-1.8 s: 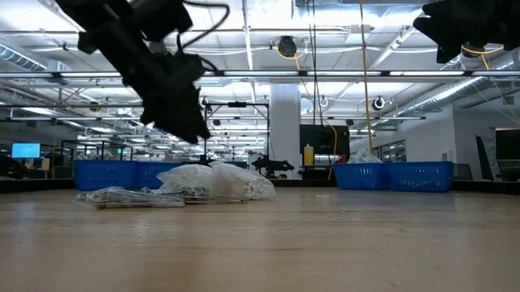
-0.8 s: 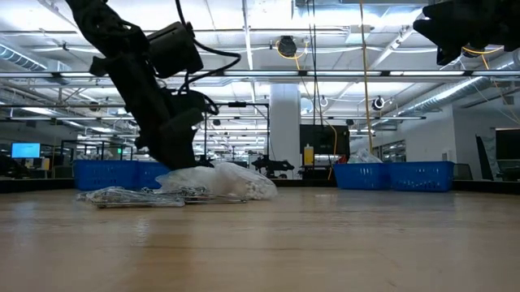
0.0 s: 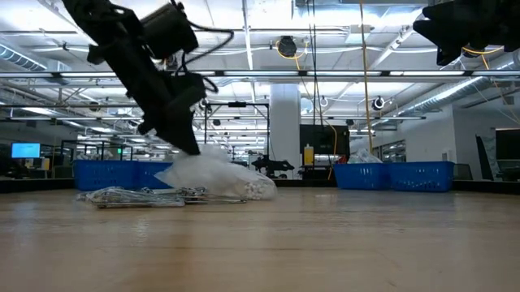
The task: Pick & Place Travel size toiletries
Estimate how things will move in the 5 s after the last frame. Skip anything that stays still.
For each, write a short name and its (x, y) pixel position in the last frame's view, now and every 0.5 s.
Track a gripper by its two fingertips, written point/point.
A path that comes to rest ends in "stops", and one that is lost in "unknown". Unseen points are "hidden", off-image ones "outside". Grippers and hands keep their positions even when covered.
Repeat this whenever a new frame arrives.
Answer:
white vanity pack bag: (213, 173) (193, 116) (187, 159) (194, 167) (202, 175) (208, 181) stops
white plastic toiletry bag: (188, 170) (185, 114) (175, 158) (182, 167) (188, 175) (193, 182) (193, 182) (193, 182) (186, 171) (170, 155) (154, 139)
bag of cotton swabs: (241, 186) (237, 185) (238, 185) (247, 185) (257, 185) (264, 185) stops
robot's left gripper: (199, 153)/(199, 153) (184, 96)/(184, 96) (189, 130)/(189, 130) (183, 181)/(186, 181) (199, 172)/(210, 167) (201, 164)/(214, 161) (201, 173)/(213, 170) (204, 173)/(206, 172) (211, 145)/(211, 145) (170, 101)/(170, 101) (154, 119)/(154, 119)

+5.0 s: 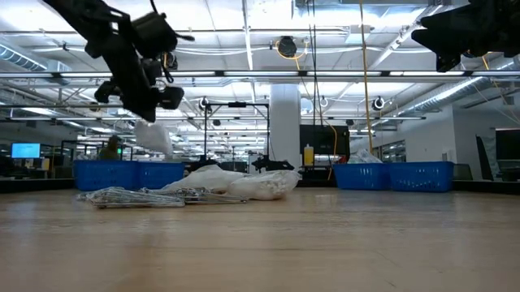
white vanity pack bag: (206, 181) (206, 181) (206, 181) (205, 182) (205, 183) (205, 177) (200, 142) (167, 117) (161, 137) (155, 164) hidden
robot's left gripper: (154, 119)/(154, 119) (149, 129)/(158, 131) (206, 122)/(212, 112) (219, 143)/(221, 138) (216, 169)/(220, 167) (217, 170)/(217, 170) (214, 115)/(214, 115) (175, 98)/(175, 98) (167, 122)/(167, 122) (158, 151)/(160, 152) (158, 154)/(172, 156)

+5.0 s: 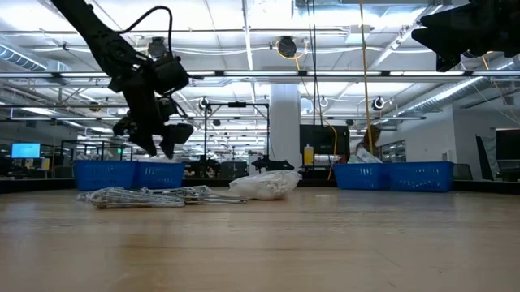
bag of cotton swabs: (264, 185) (264, 185) (264, 185) (264, 185) (263, 174) (213, 124) (166, 124) (157, 149) (158, 155) (159, 160) (159, 160)
robot's left gripper: (158, 154)/(172, 156) (210, 120)/(218, 112) (252, 130)/(252, 126) (257, 175)/(260, 176) (258, 176)/(259, 176) (215, 99)/(215, 99) (162, 116)/(162, 116) (157, 163)/(158, 164) (159, 160)/(161, 160) (162, 140)/(173, 139) (186, 112)/(192, 102)

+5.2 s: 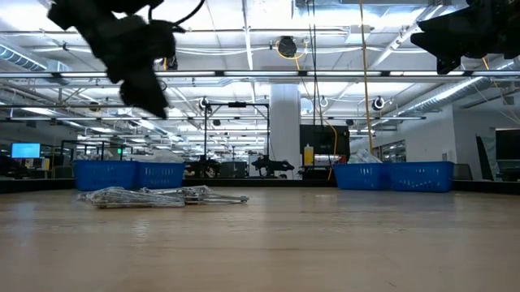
slim clear-wrapped toiletry packet: (104, 195) (104, 195) (105, 195) (115, 178) (134, 134) (114, 114) (104, 130) (101, 158) hidden hidden hidden
robot's left gripper: (170, 115)/(170, 104) (130, 150)/(111, 146) (111, 200)/(84, 205) (115, 206)/(106, 208) (138, 155)/(136, 155) (125, 112)/(127, 112) (111, 126)/(115, 127) (107, 152)/(111, 153) (98, 154)/(113, 156) (127, 154)/(141, 152) (154, 122)/(162, 114)

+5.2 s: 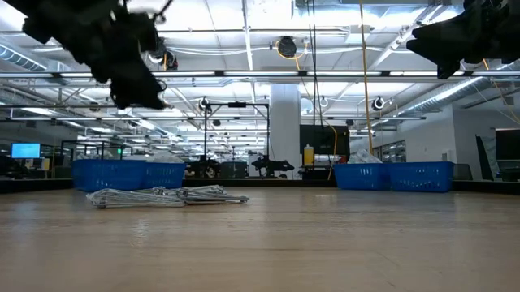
slim clear-wrapped toiletry packet: (136, 195) (136, 195) (136, 196) (136, 196) (143, 161) (140, 111) (114, 123) (106, 145) (105, 158) hidden hidden
robot's left gripper: (167, 106)/(164, 93) (155, 154)/(145, 154) (150, 192)/(141, 197) (148, 202)/(141, 206) (153, 175)/(151, 175) (162, 90)/(163, 90) (118, 120)/(120, 120) (110, 142)/(112, 143) (110, 154)/(113, 155) (101, 155)/(112, 158) (122, 142)/(135, 145)

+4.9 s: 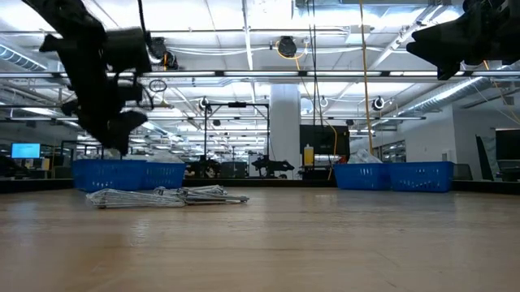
slim clear-wrapped toiletry packet: (136, 200) (136, 200) (136, 200) (136, 200) (136, 199) (126, 177) (134, 105) (119, 121) (97, 160) hidden hidden
robot's left gripper: (112, 148)/(125, 154) (159, 122)/(162, 113) (154, 134)/(137, 126) (138, 198)/(122, 203) (127, 211)/(117, 215) (136, 162)/(133, 161) (148, 92)/(150, 91) (105, 115)/(108, 116) (94, 156)/(99, 157) (86, 153)/(103, 157) (144, 135)/(159, 134)

